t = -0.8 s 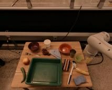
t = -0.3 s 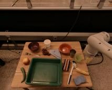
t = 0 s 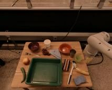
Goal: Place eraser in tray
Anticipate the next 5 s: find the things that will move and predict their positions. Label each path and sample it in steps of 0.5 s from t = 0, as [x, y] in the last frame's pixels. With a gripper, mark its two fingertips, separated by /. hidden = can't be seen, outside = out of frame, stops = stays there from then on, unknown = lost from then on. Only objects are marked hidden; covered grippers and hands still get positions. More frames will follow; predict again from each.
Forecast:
robot's right gripper: [86, 64]/[83, 53] [86, 64]/[83, 53] [86, 64]/[83, 53] [86, 64]/[83, 53] [80, 63]/[77, 53] [72, 65]/[68, 56] [70, 66]/[65, 58] [69, 68]/[64, 60] [70, 68]/[63, 60] [70, 67]/[62, 60] [69, 67]/[62, 61]

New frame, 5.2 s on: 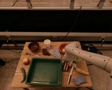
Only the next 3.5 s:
striped eraser: [66, 65] [66, 65] [67, 65] [68, 62] [67, 62] [58, 71] [53, 74] [52, 71]
robot's right gripper: [70, 67]/[62, 61] [68, 66]/[64, 64] [67, 64]/[66, 64] [68, 61]/[68, 61] [68, 60]/[67, 60] [59, 69]/[58, 69] [55, 73]/[50, 72] [57, 70]/[48, 67]

